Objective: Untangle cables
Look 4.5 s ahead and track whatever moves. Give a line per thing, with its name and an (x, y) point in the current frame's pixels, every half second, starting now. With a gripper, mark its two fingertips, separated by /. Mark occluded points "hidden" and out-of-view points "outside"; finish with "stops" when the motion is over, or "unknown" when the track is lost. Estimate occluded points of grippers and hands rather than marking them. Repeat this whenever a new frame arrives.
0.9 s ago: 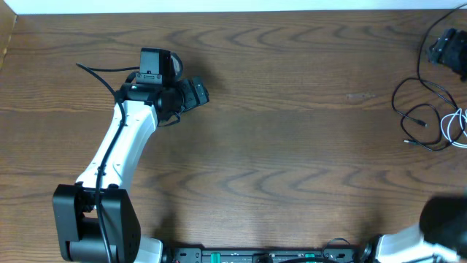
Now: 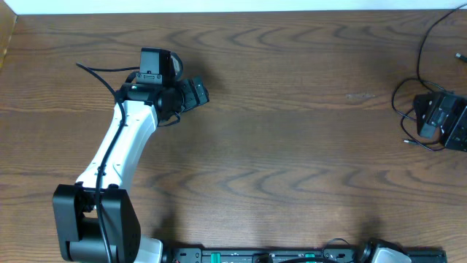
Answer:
robot's left gripper: (177, 105)/(206, 92) (177, 105)/(206, 92) (177, 105)/(206, 92) (177, 105)/(206, 92) (177, 105)/(206, 92) (177, 105)/(206, 92) (166, 104)/(198, 96) (138, 103)/(175, 101) (138, 138)/(176, 142) (130, 148)/(169, 149)
robot's right gripper: (416, 99)/(466, 110) (409, 91)/(465, 96) (371, 109)/(420, 106) (355, 142)/(398, 139) (349, 148)/(390, 146) stops

